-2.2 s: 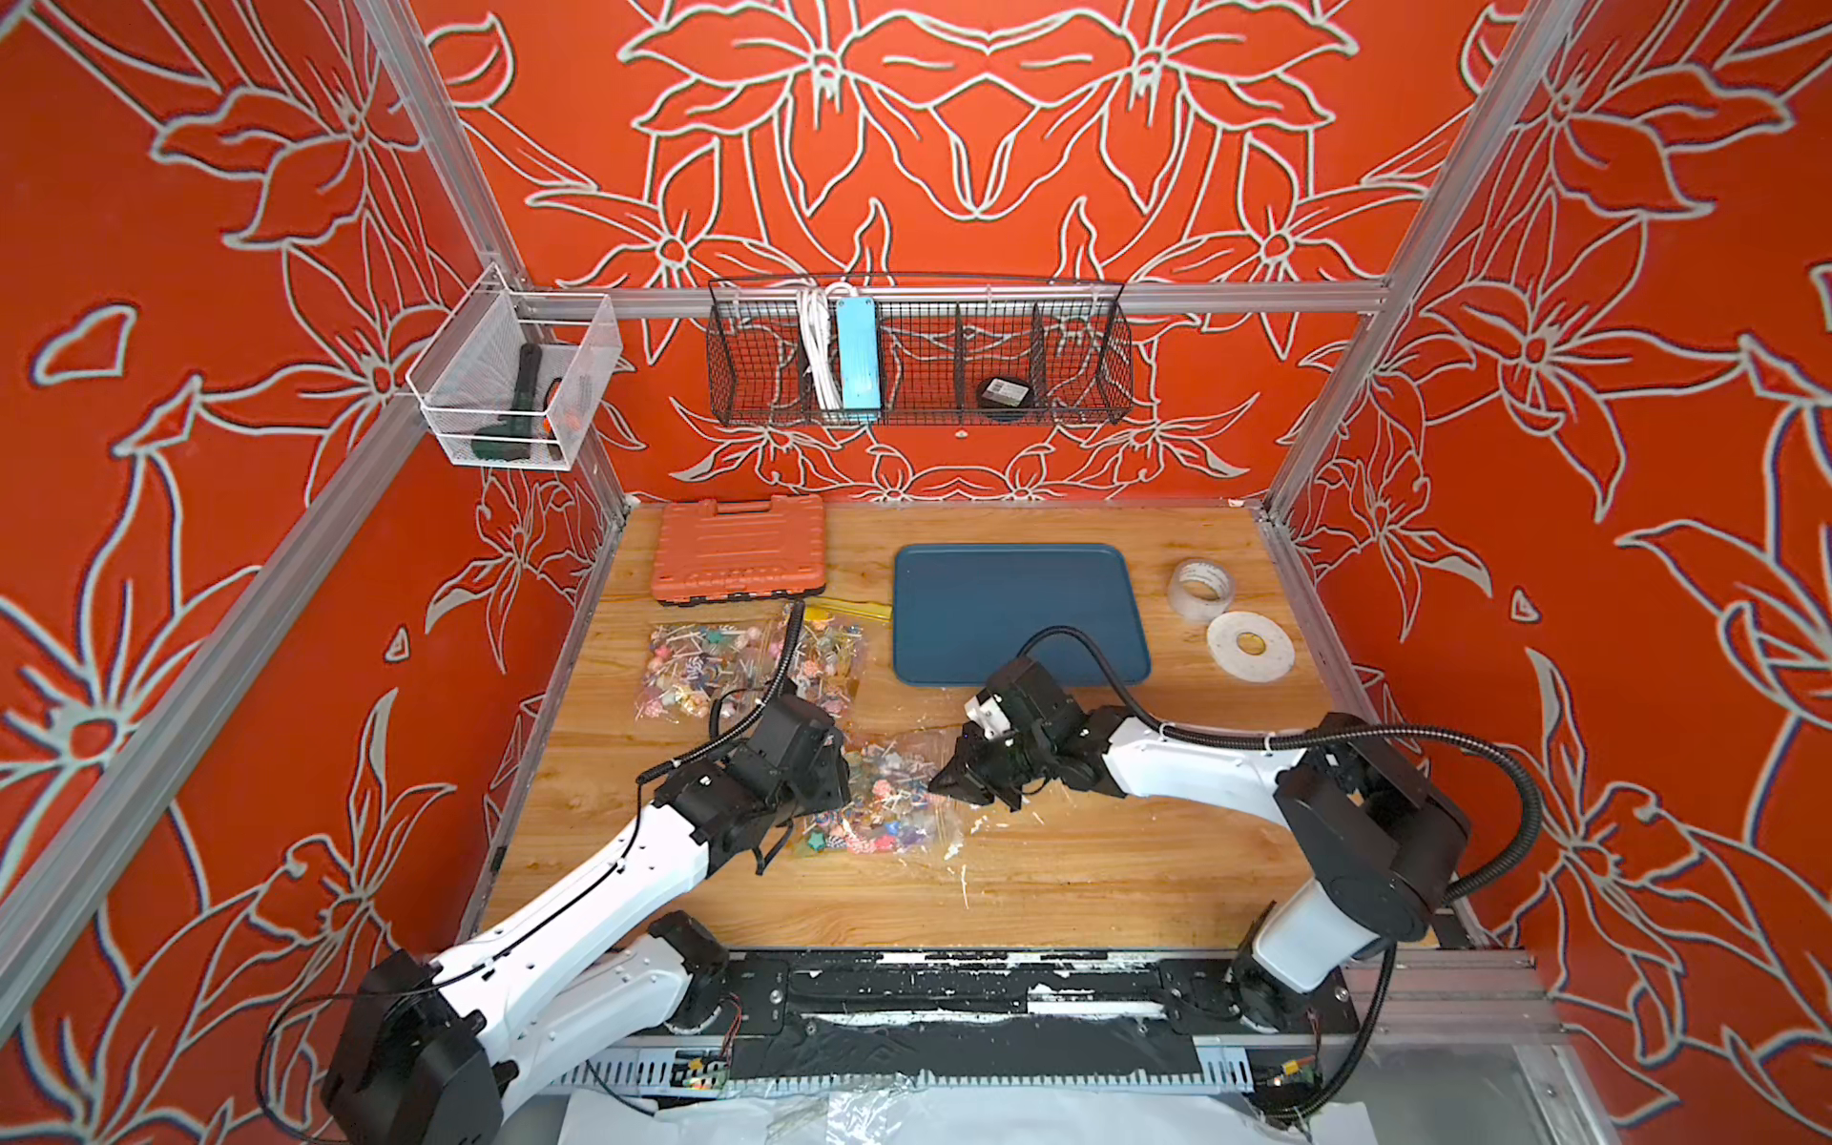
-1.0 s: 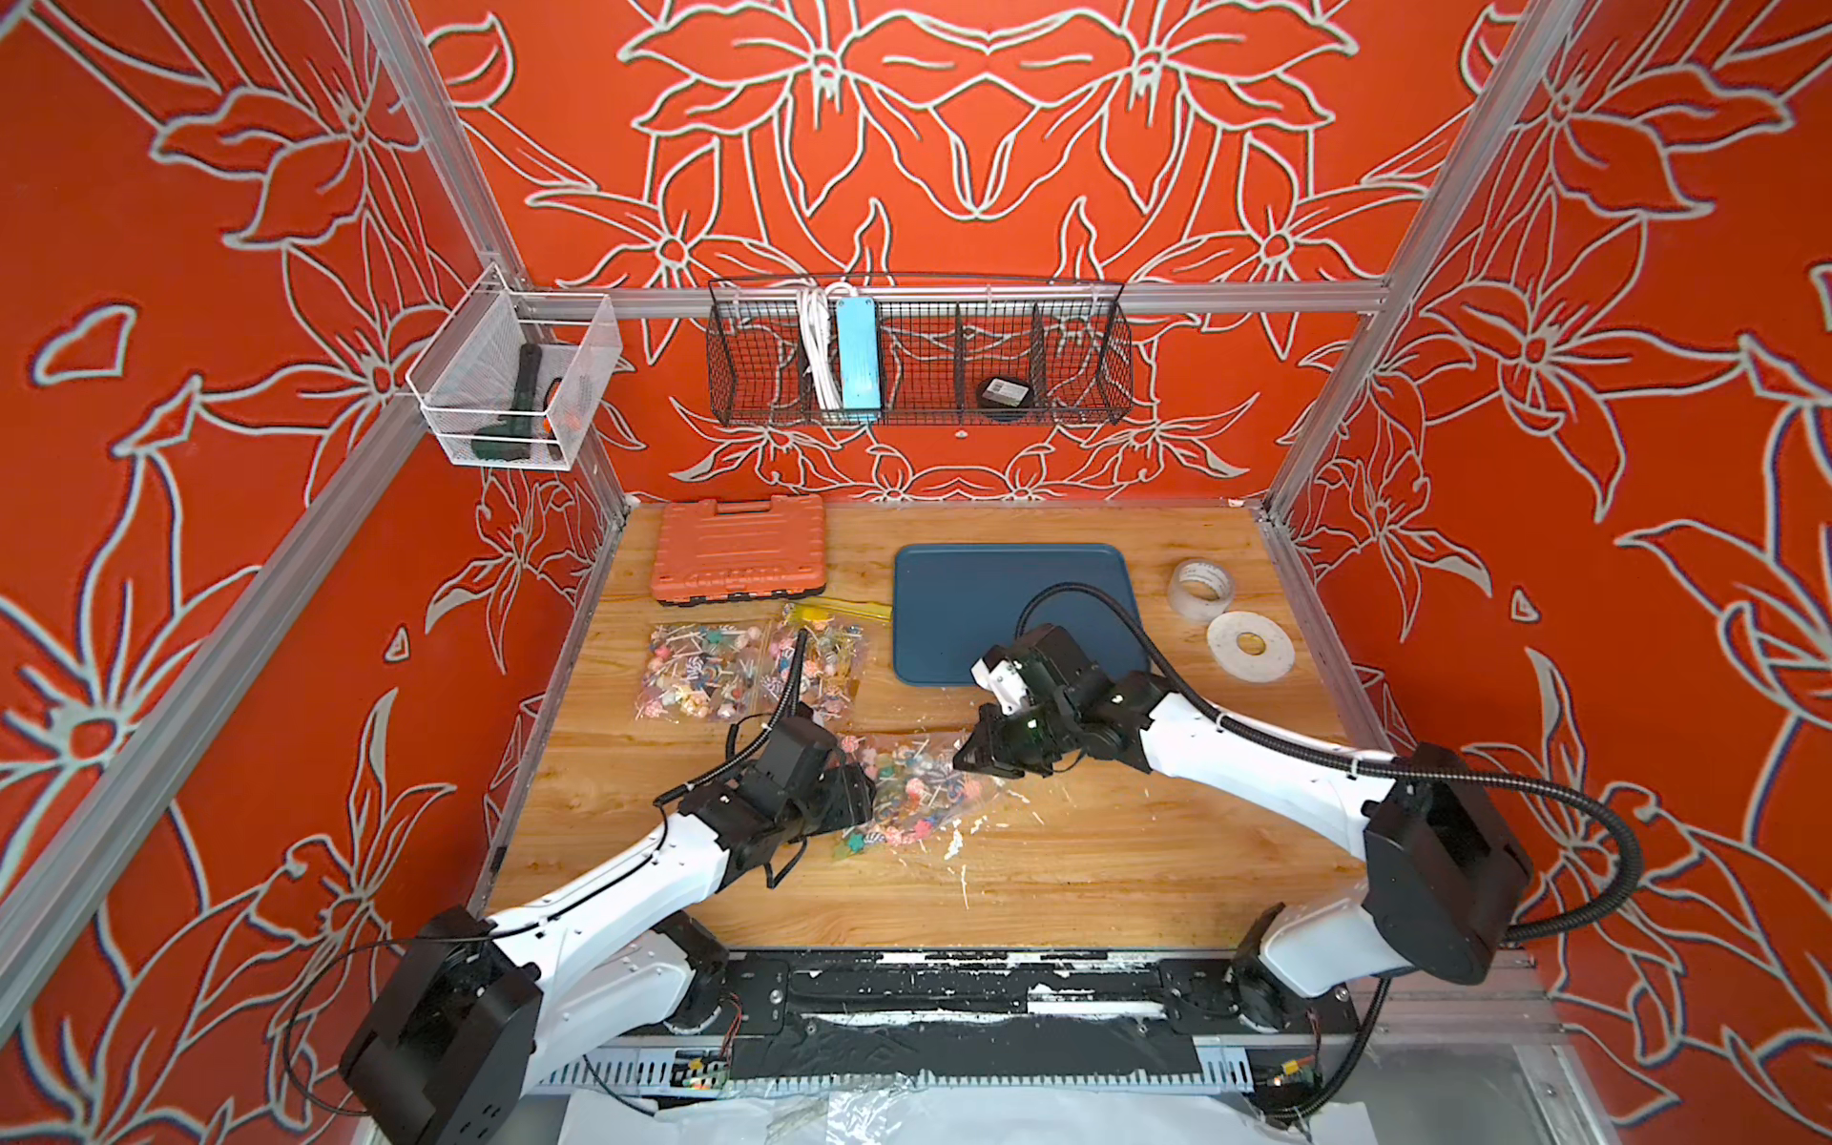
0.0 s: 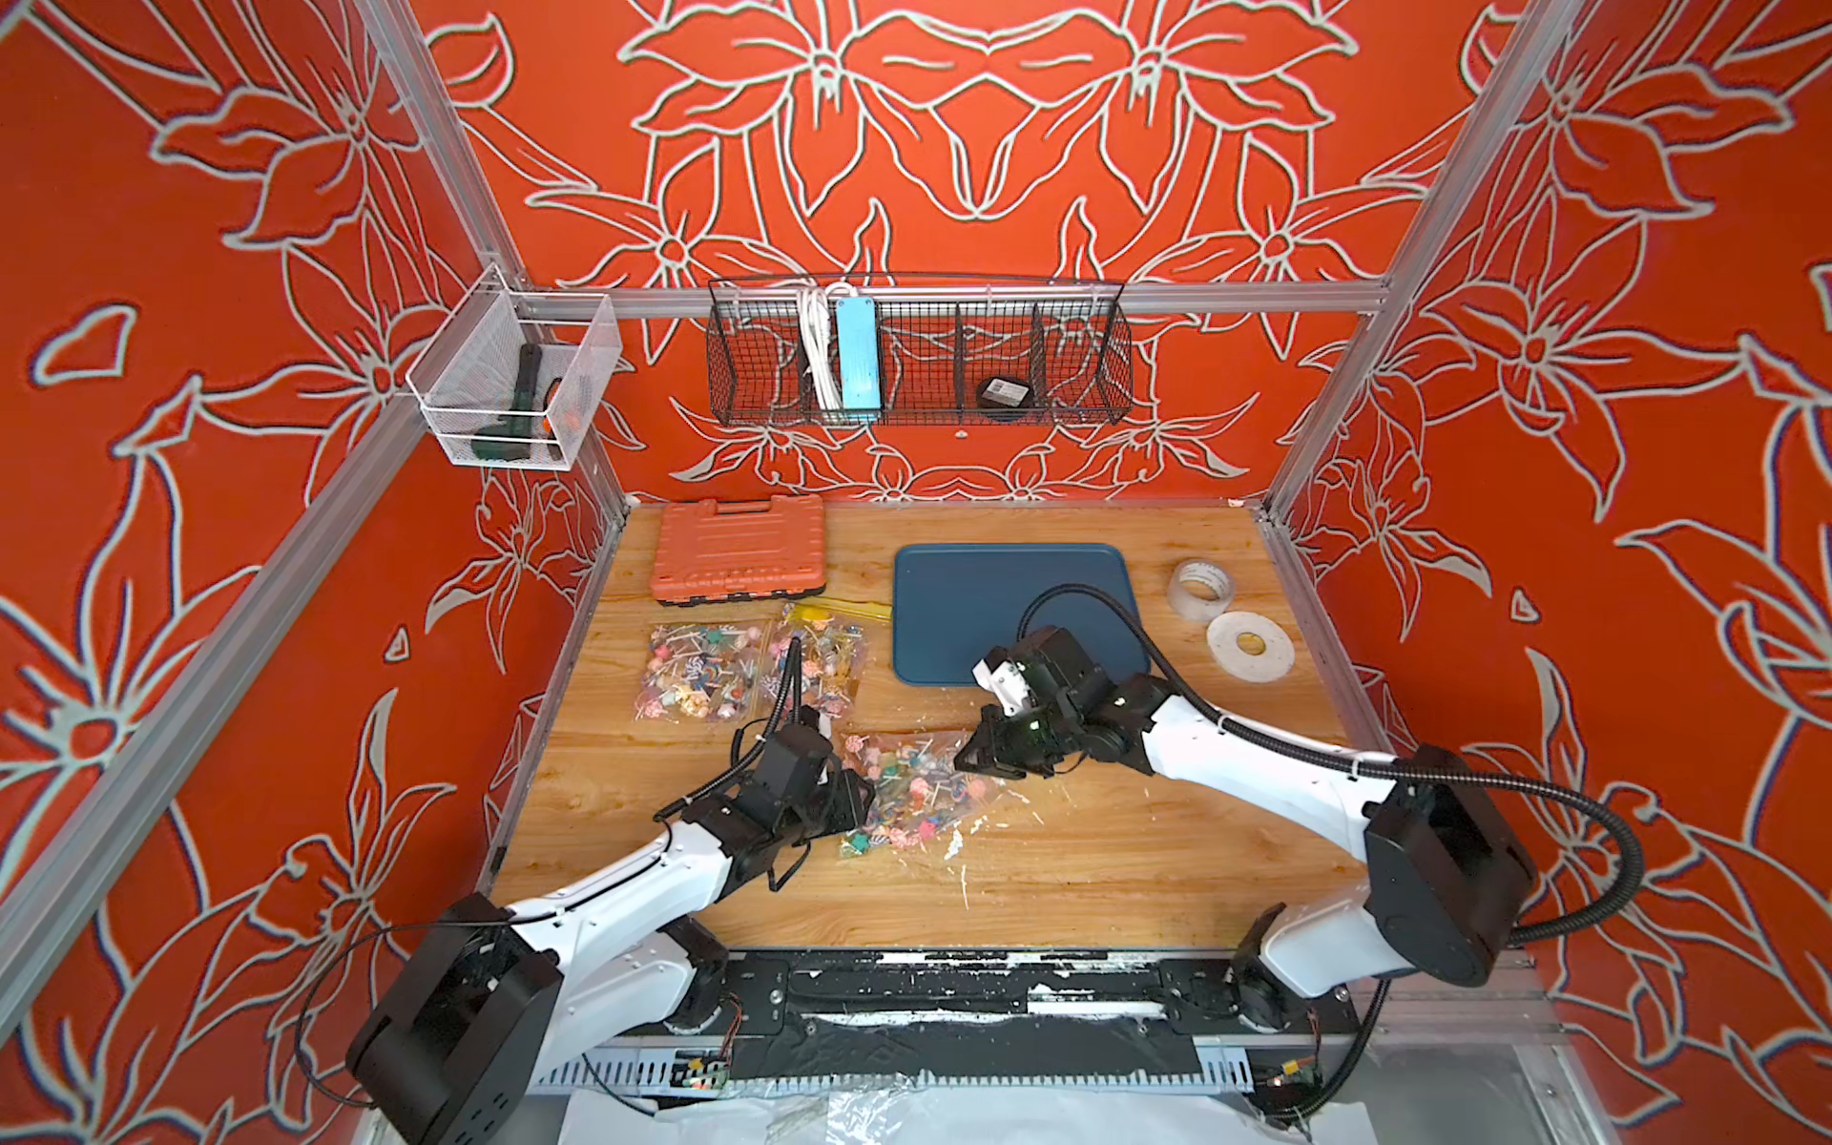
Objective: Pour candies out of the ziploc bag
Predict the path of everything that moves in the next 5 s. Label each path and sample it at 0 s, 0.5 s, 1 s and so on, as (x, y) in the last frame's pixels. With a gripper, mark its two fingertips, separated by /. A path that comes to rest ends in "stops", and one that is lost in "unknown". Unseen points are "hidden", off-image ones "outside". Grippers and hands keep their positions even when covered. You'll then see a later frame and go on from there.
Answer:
clear ziploc bag: (916, 787) (916, 787) (917, 787) (921, 786) (925, 784) (925, 784) (925, 784) (927, 783) (931, 779) (936, 775) (954, 739)
pile of colorful candies: (910, 793) (910, 793) (911, 793) (914, 792) (916, 790) (916, 790) (916, 790) (918, 789) (923, 785) (927, 781) (946, 746)
robot's left gripper: (850, 800)/(873, 793) (860, 798)/(866, 797) (864, 795)/(864, 795) (866, 797)/(866, 797) (868, 805)/(872, 803) (862, 807)/(879, 802) (865, 809)/(878, 806) (872, 806)/(876, 805) (874, 803)/(874, 803) (875, 794)/(875, 794) (887, 765)/(887, 765)
robot's right gripper: (957, 764)/(957, 764) (957, 764)/(957, 764) (956, 766)/(956, 766) (946, 748)/(947, 748) (946, 751)/(946, 751) (945, 751)/(946, 751) (946, 753)/(947, 753) (946, 754)/(947, 754) (947, 756)/(948, 756) (944, 738)/(945, 738) (942, 702)/(943, 702)

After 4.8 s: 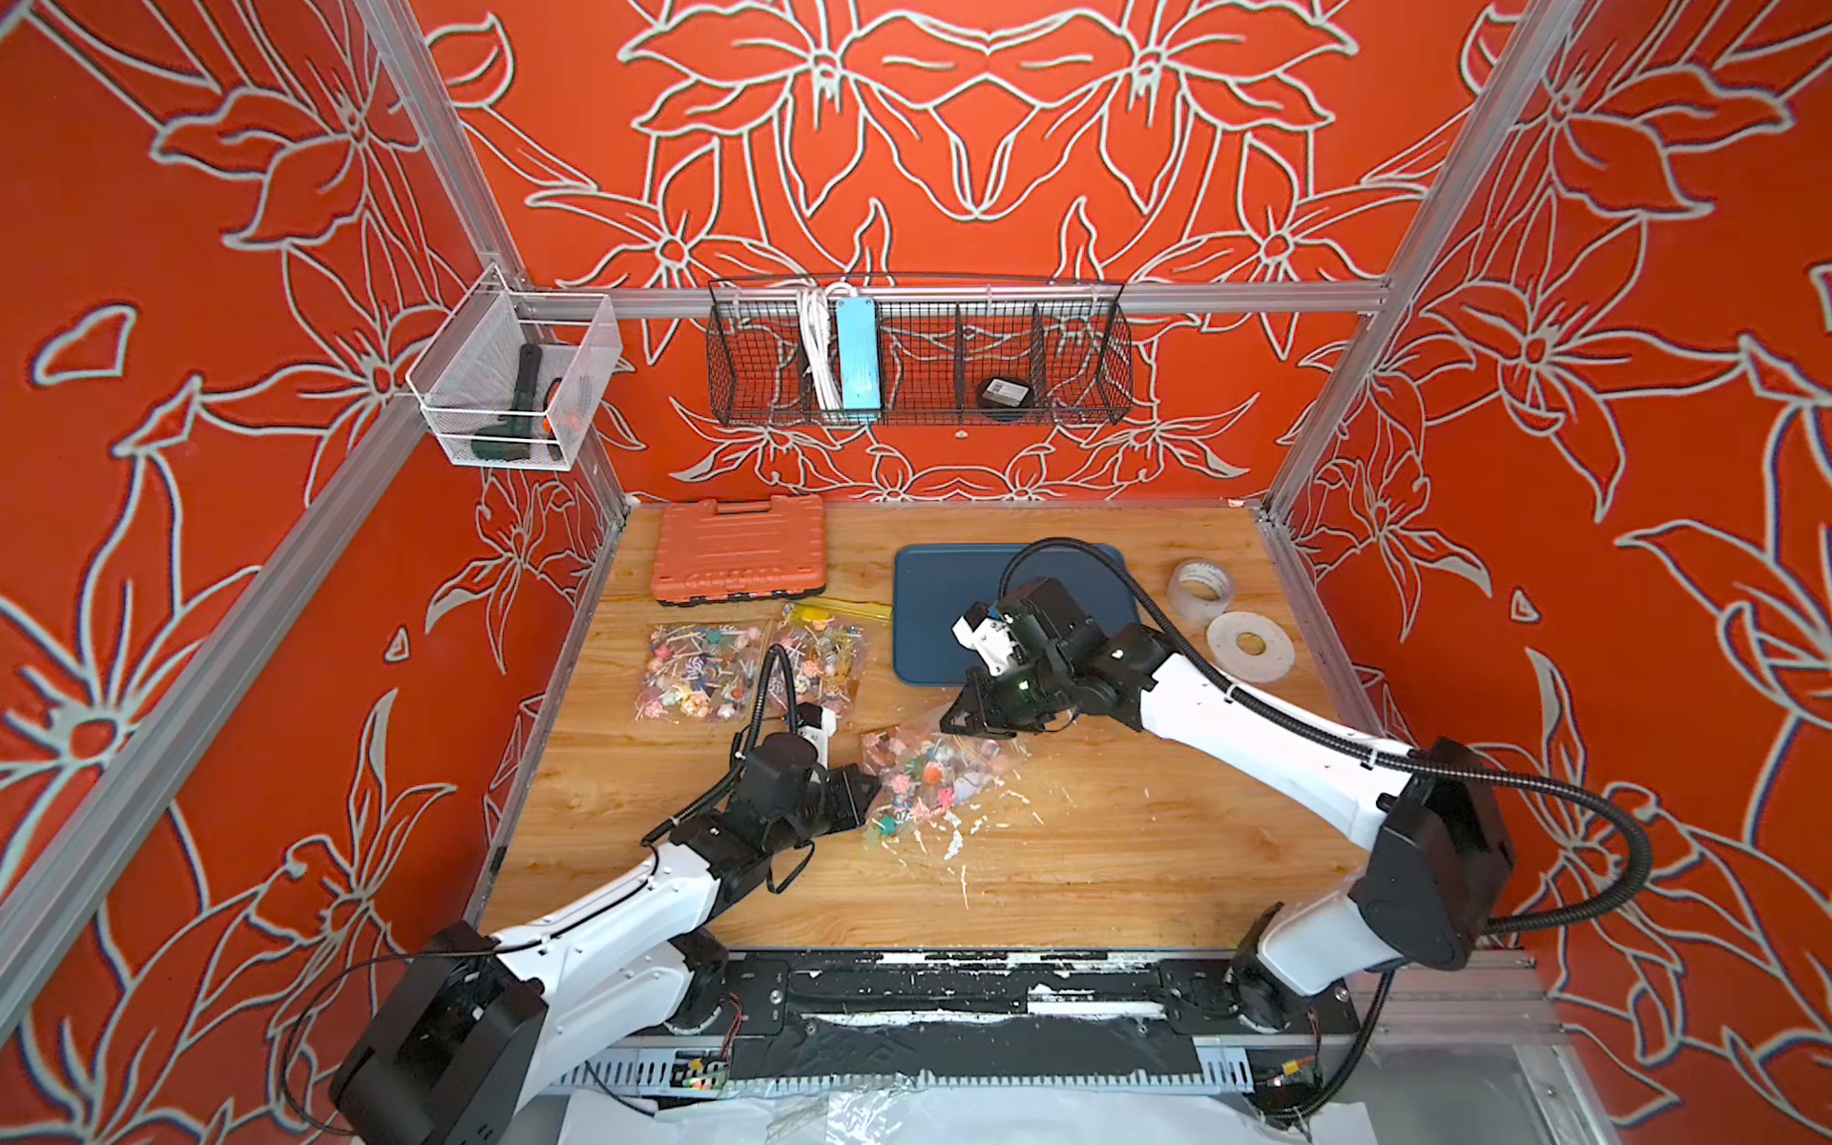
clear ziploc bag: (939, 773) (978, 688) (1016, 604) (1045, 599) (1055, 598) (1052, 596) (1048, 591) (1046, 590) (1040, 590) (1022, 590) (989, 591)
pile of colorful candies: (930, 779) (970, 697) (1011, 615) (1042, 605) (1052, 606) (1049, 605) (1045, 597) (1048, 600) (1050, 607) (1047, 615) (1038, 622)
robot's left gripper: (878, 786)/(878, 786) (909, 721)/(909, 721) (979, 623)/(979, 623) (1017, 581)/(1017, 581) (1017, 579)/(1017, 579) (1018, 567)/(1018, 567) (1022, 549)/(1022, 549) (1023, 542)/(1023, 542) (1015, 536)/(1015, 536) (997, 531)/(997, 531) (963, 533)/(963, 533)
robot's right gripper: (943, 725)/(943, 725) (968, 649)/(968, 649) (1012, 563)/(1012, 563) (1048, 566)/(1048, 566) (1071, 568)/(1071, 568) (1085, 575)/(1085, 575) (1087, 581)/(1087, 581) (1083, 585)/(1083, 585) (1072, 586)/(1072, 587) (1047, 593)/(1047, 593) (1016, 598)/(1016, 598)

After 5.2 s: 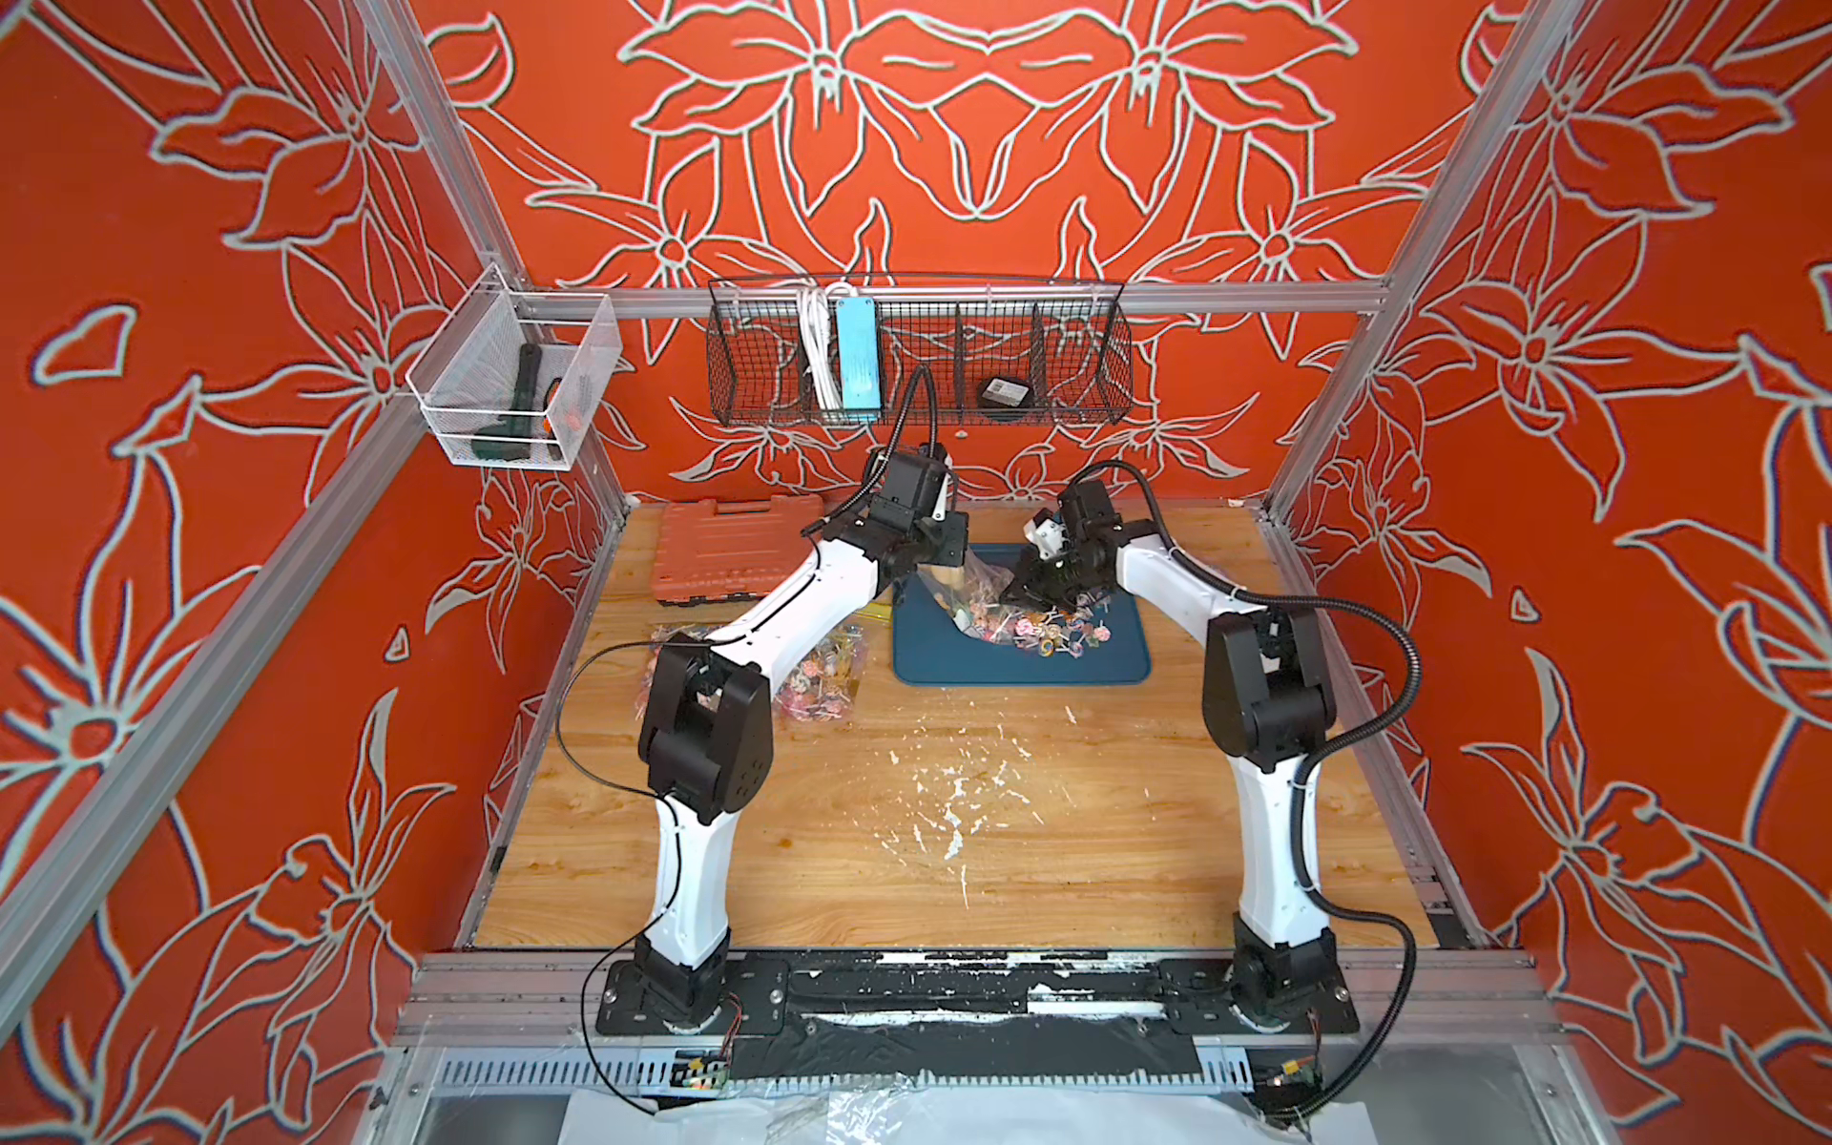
clear ziploc bag: (973, 593) (963, 591) (953, 590) (945, 590) (933, 590) (927, 586) (929, 582) (942, 580) (987, 605) (1074, 704) (1179, 763)
robot's left gripper: (951, 531)/(951, 531) (943, 530)/(943, 530) (943, 525)/(943, 525) (939, 521)/(939, 521) (930, 525)/(930, 525) (924, 521)/(924, 521) (930, 516)/(930, 516) (926, 499)/(926, 499) (921, 563)/(921, 563) (1013, 710)/(1013, 710) (1133, 785)/(1133, 785)
robot's right gripper: (1003, 599)/(1003, 599) (991, 596)/(991, 596) (982, 591)/(982, 591) (970, 590)/(970, 590) (950, 597)/(950, 597) (940, 589)/(941, 589) (939, 583)/(940, 583) (961, 569)/(961, 569) (1019, 590)/(1020, 590) (1122, 694)/(1122, 694) (1229, 734)/(1229, 734)

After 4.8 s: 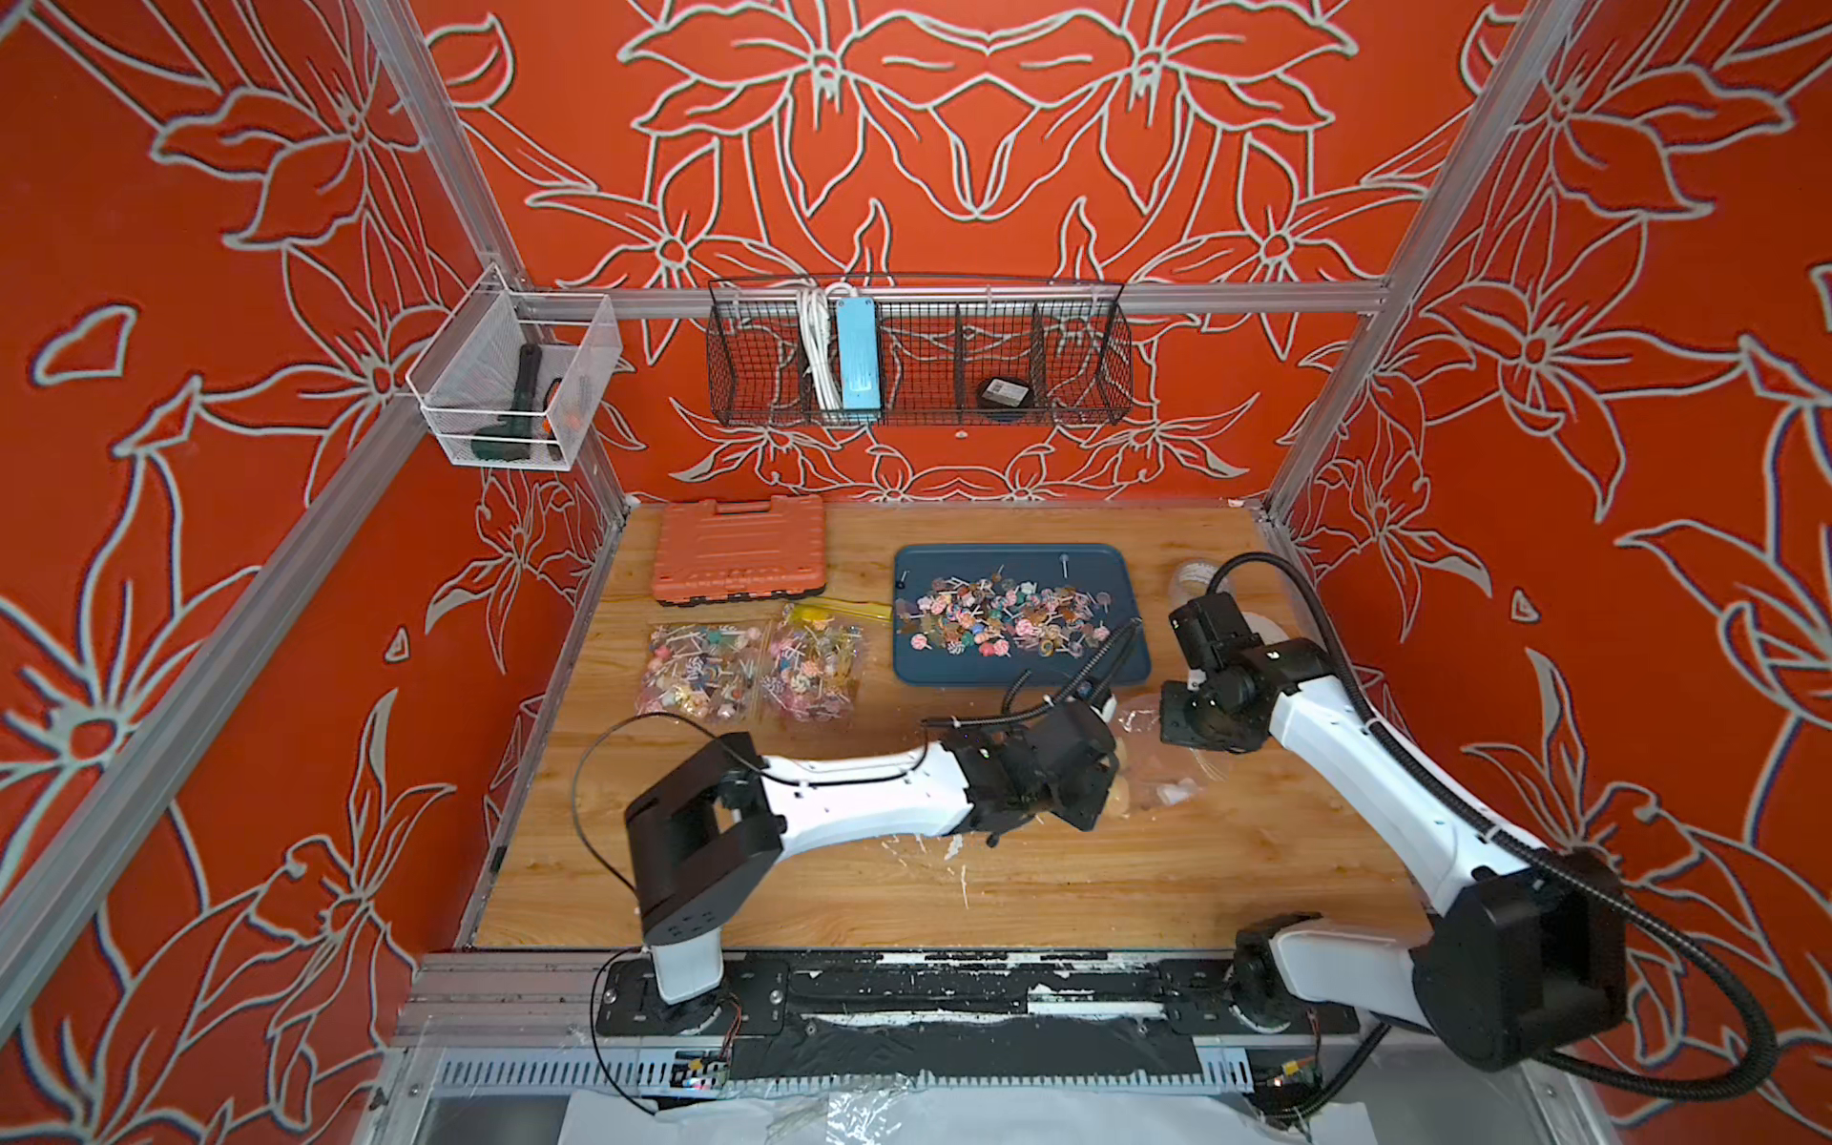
clear ziploc bag: (1151, 756) (1222, 773) (1236, 770) (1228, 768) stops
robot's left gripper: (1093, 777)/(1093, 777) (1162, 784)/(1162, 784) (1146, 775)/(1187, 799) (1123, 759)/(1190, 800) (1012, 642)/(1067, 653) (835, 718)/(889, 694) (812, 734)/(855, 694) (814, 725)/(845, 692) (832, 697)/(837, 692) (809, 730)/(811, 728) (767, 770)/(797, 742)
robot's right gripper: (1192, 729)/(1192, 729) (1268, 749)/(1268, 749) (1259, 742)/(1299, 758) (1255, 701)/(1334, 736) (1154, 622)/(1218, 634) (954, 681)/(988, 669) (925, 713)/(949, 702) (931, 717)/(947, 710) (934, 718)/(947, 712) stops

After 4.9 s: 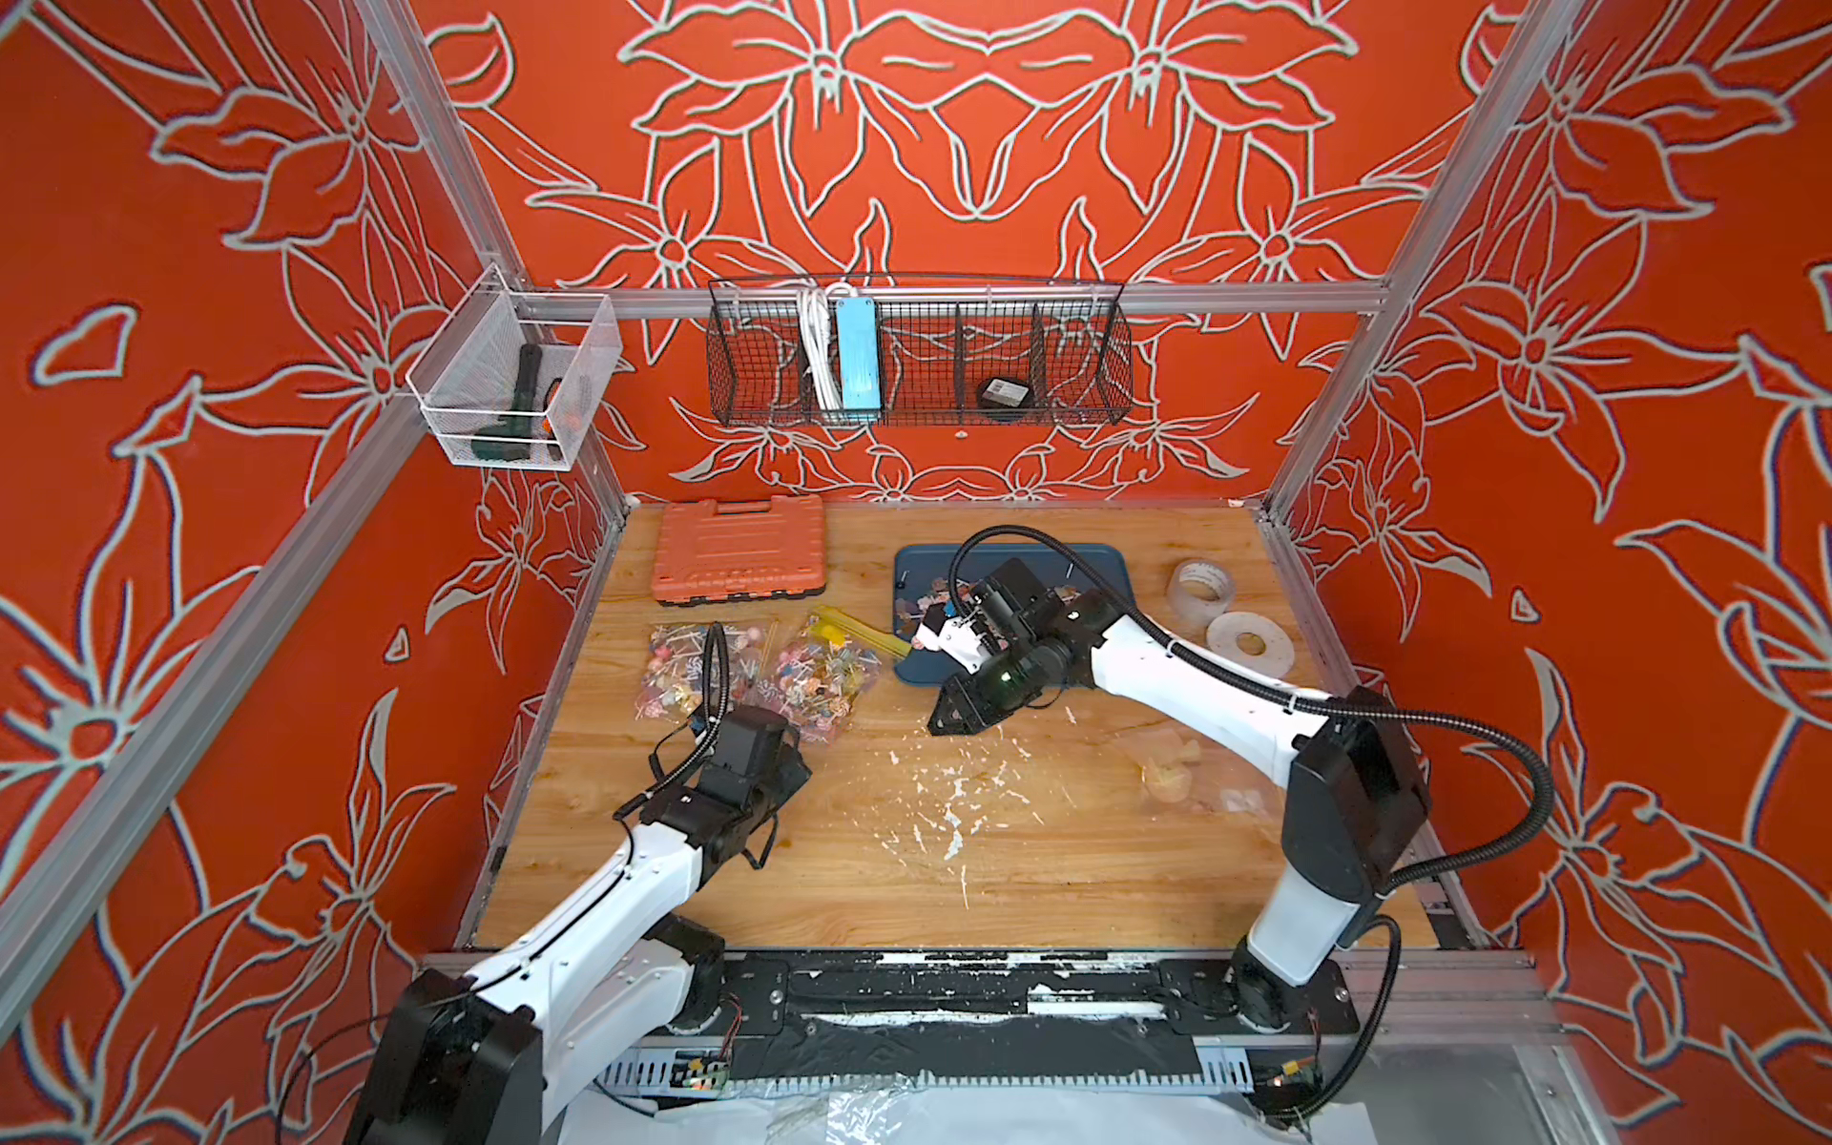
candy bag with yellow zip: (824, 676) (824, 678) (824, 680) (826, 697) (831, 737) (850, 790) (879, 813) (887, 810) (886, 801) stops
robot's left gripper: (775, 776)/(796, 755) (813, 624)/(846, 605) (813, 614)/(843, 599) (809, 628)/(843, 613) (805, 666)/(841, 653) (853, 723)/(893, 718) (936, 759)/(977, 759) (936, 729)/(980, 732) (927, 819)/(960, 825) stops
robot's right gripper: (931, 730)/(943, 724) (943, 736)/(949, 733) (959, 741)/(963, 739) (960, 744)/(965, 742) (961, 745)/(965, 743) (968, 735)/(972, 733) (1003, 734)/(1007, 732) (1082, 735)/(1087, 735) stops

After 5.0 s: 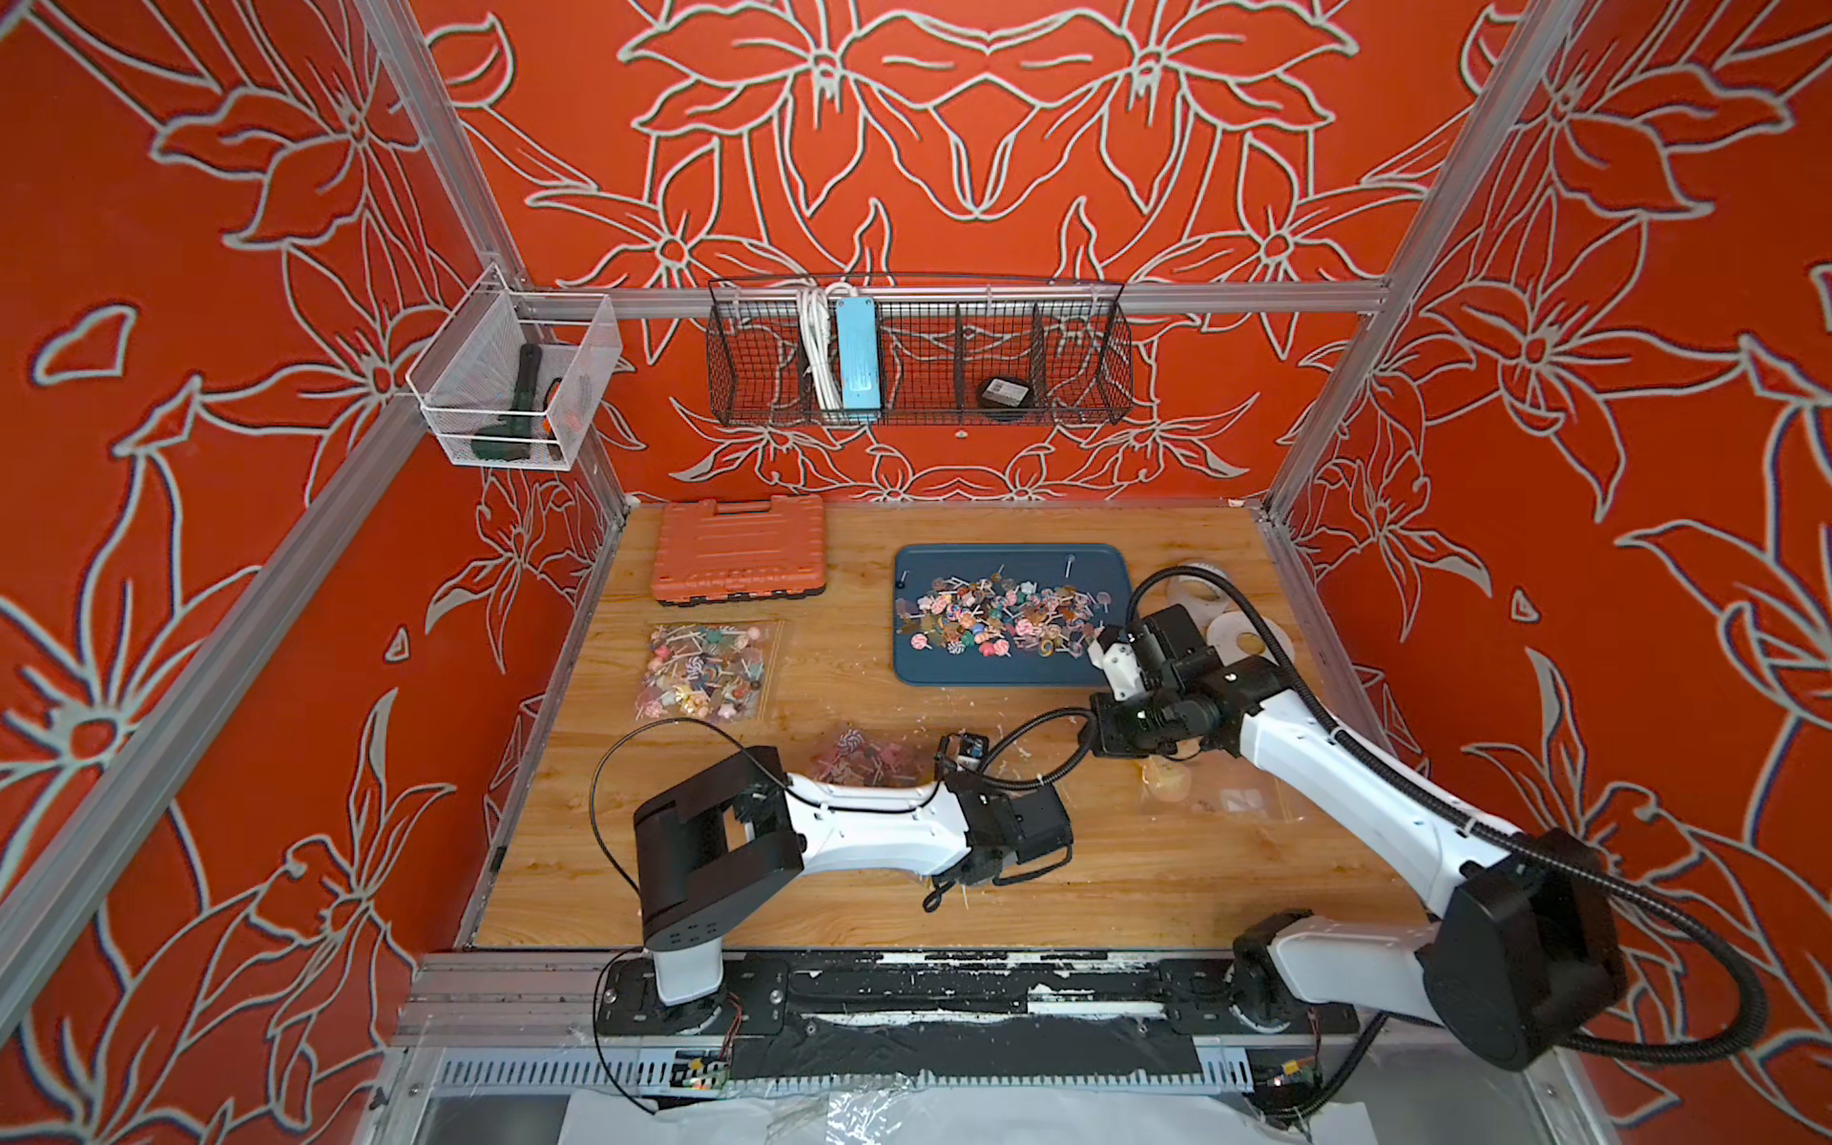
robot's left gripper: (935, 828)/(962, 834) (939, 826)/(961, 831) (941, 833)/(951, 835) (939, 830)/(939, 830) (945, 806)/(945, 806) stops
robot's right gripper: (1081, 739)/(1085, 740) (1080, 739)/(1084, 739) (1081, 739)/(1083, 739) (1076, 744)/(1077, 744) (1020, 764)/(1033, 766) (964, 803)/(977, 805) (953, 784)/(964, 786) (949, 784)/(960, 786) (948, 790)/(956, 791) stops

